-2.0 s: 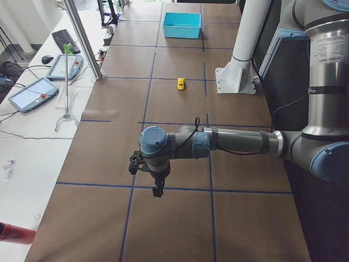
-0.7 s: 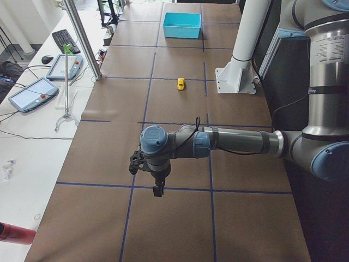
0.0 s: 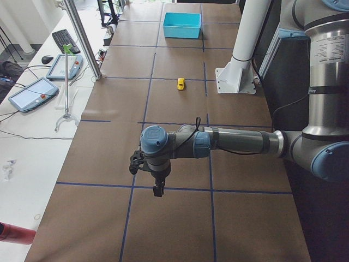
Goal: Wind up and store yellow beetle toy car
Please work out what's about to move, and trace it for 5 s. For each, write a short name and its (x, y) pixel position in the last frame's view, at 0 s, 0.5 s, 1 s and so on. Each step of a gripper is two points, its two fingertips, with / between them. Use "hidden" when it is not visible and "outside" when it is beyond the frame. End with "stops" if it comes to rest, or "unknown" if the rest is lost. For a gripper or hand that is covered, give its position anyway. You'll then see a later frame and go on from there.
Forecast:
robot's left gripper: (162, 193)/(166, 173) (161, 193)/(165, 173) (156, 187)/(162, 168) (144, 145)/(153, 130) (139, 104)/(152, 96) (161, 88)/(175, 87) (171, 84)/(185, 86) (174, 82)/(187, 83) stops

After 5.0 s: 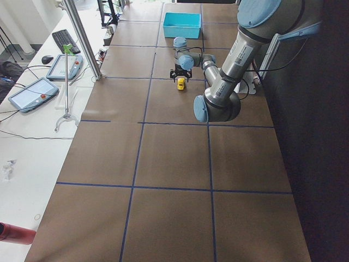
robot's left gripper: (175, 82)/(187, 82) (175, 82)/(187, 82) (176, 81)/(187, 81) (176, 80)/(187, 80) (177, 80)/(187, 80) (177, 81)/(187, 81) (178, 81)/(185, 81) (176, 79)/(182, 79) (174, 77)/(181, 77) (174, 79)/(181, 78) (174, 82)/(181, 82)

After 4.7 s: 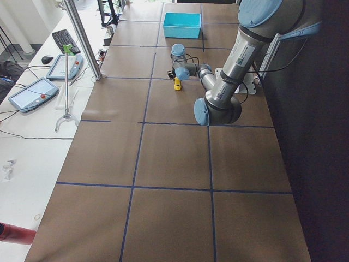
yellow beetle toy car: (178, 83) (178, 86) (177, 89) hidden hidden hidden hidden (181, 47) stops
robot's left gripper: (174, 80)/(181, 79) (174, 84)/(181, 83) (174, 87)/(181, 87) (174, 87)/(182, 87) stops

